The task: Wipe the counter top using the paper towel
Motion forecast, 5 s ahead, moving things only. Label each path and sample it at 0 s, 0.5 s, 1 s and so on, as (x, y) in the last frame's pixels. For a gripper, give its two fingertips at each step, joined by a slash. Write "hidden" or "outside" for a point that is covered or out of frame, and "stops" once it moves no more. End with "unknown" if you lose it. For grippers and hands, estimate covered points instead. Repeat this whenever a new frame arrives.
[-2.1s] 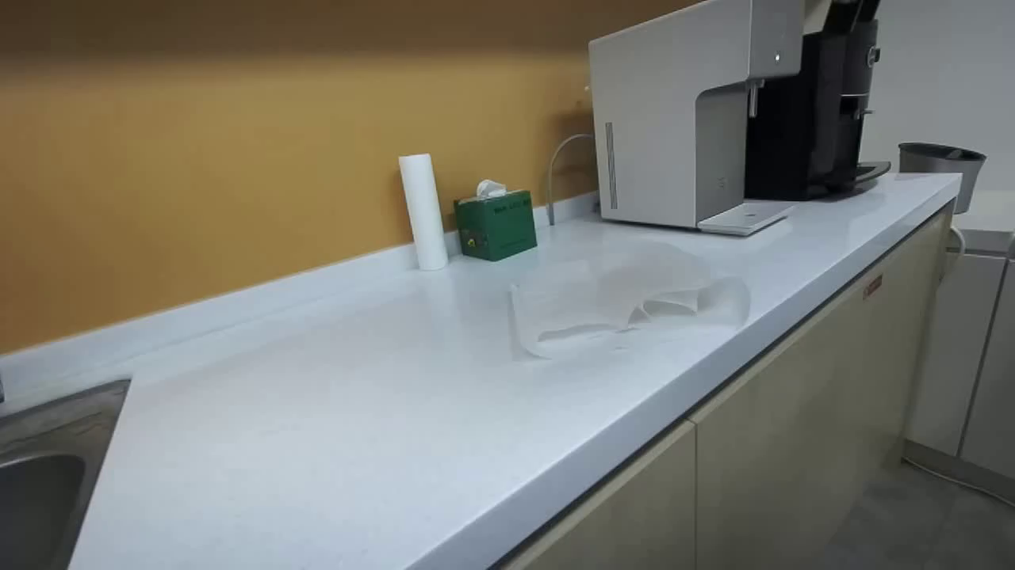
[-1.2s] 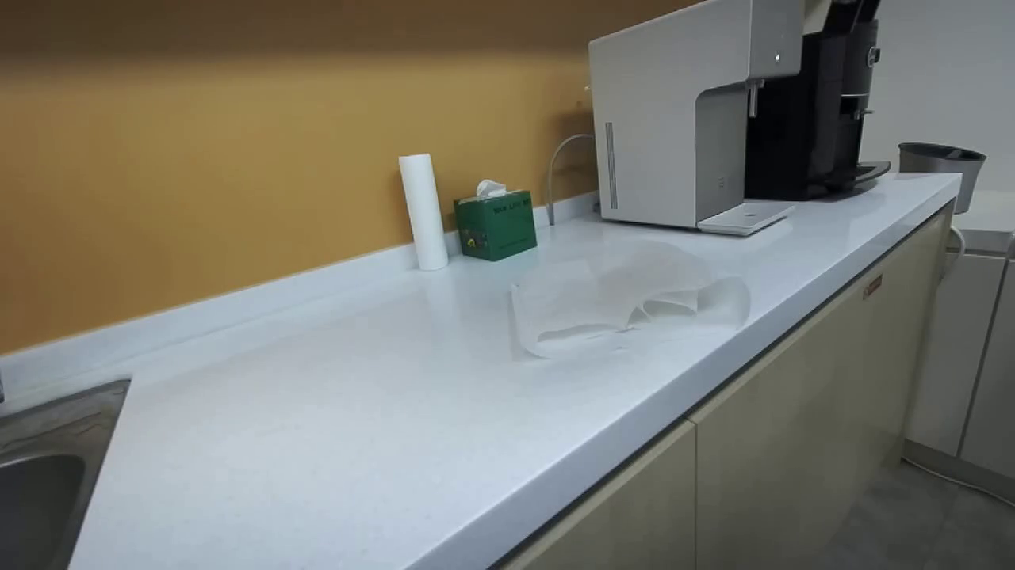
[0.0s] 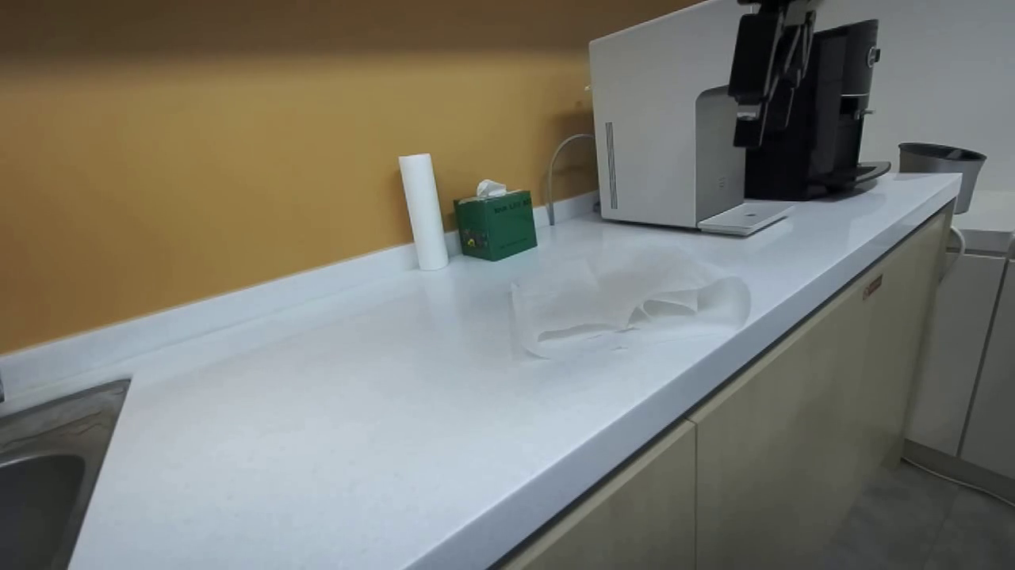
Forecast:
white paper towel: (630, 301) (630, 301) (630, 301) (630, 301) (630, 301) (636, 295) (650, 277) (688, 262) (676, 274) (624, 306) (642, 306)
gripper: (771, 128)/(747, 144) (770, 138)/(741, 155) (748, 195)/(692, 219) (722, 235)/(655, 255) (704, 261)/(637, 275) (682, 274)/(645, 280) (688, 262)/(686, 263) (744, 245)/(743, 245) (730, 266)/(729, 266) (663, 319)/(662, 319) (688, 313)/(687, 314)

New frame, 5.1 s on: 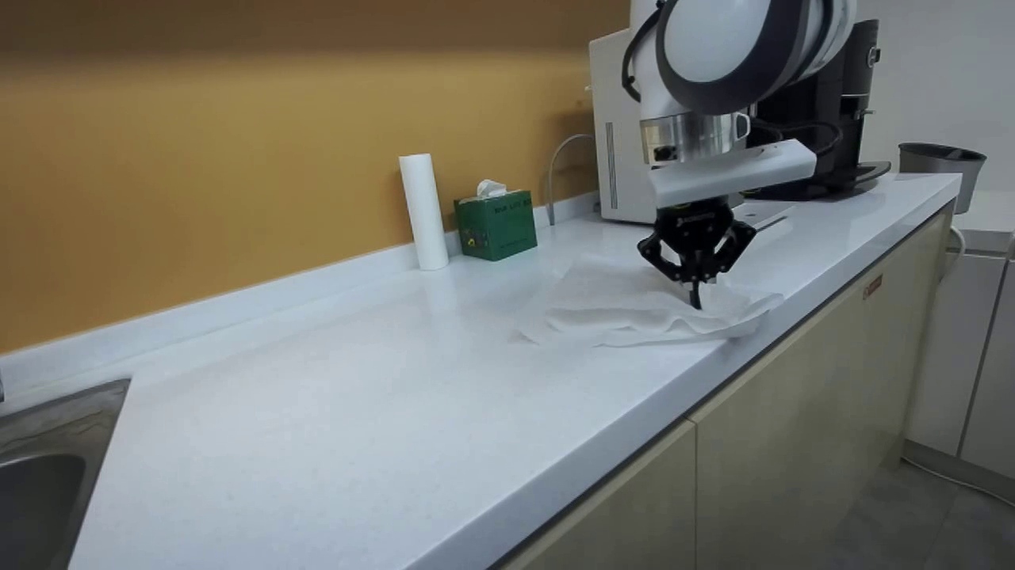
white paper towel: (644, 306) (715, 269) (671, 272) (586, 278) (549, 273) (574, 256) (607, 255) (627, 293) (609, 348) (579, 386) (578, 360)
gripper: (698, 308)/(697, 308) (776, 277)/(775, 277) (749, 278)/(748, 278) (630, 290)/(629, 291) (570, 285)/(569, 285) (600, 265)/(599, 266) (658, 261)/(658, 261) (689, 293)/(688, 294) (670, 335)/(669, 336) (636, 377)/(635, 378) (632, 346)/(631, 346)

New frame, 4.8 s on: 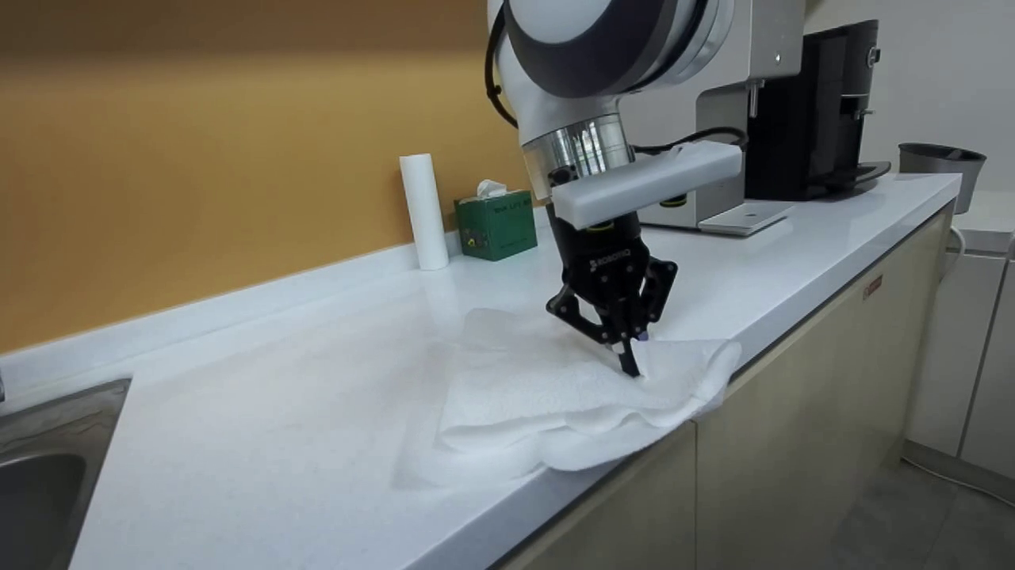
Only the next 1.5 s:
white paper towel: (574, 389) (585, 317) (587, 297) (590, 280)
gripper: (634, 370)/(633, 370) (634, 312)/(633, 313) (653, 285)/(652, 285) (656, 270)/(632, 276)

